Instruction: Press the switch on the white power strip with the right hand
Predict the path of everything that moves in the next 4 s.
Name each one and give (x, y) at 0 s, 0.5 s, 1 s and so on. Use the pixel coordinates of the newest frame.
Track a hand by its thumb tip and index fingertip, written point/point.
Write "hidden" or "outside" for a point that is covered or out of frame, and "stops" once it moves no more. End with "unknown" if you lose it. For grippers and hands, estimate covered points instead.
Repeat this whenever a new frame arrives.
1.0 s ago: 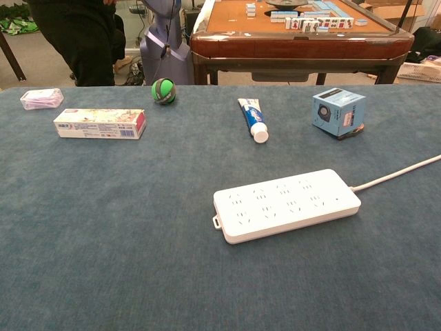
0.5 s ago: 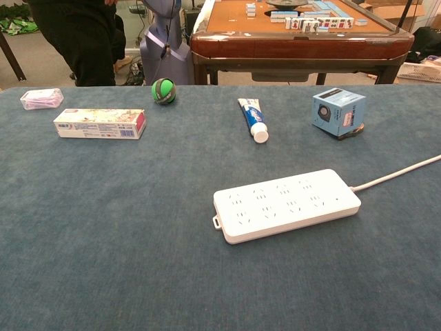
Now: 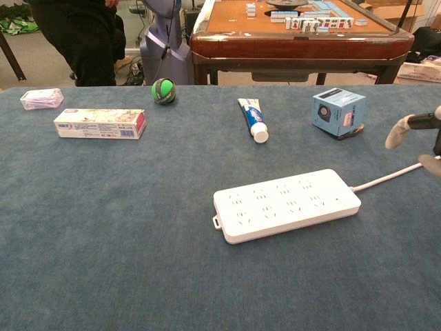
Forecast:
right five-fingered robot hand: (421, 158)/(389, 146) (384, 163)/(359, 172) (362, 175)/(341, 184) (355, 175)/(335, 183) (349, 177)/(330, 186) (347, 179)/(329, 189) (357, 172)/(337, 179) (397, 141)/(373, 137) outside

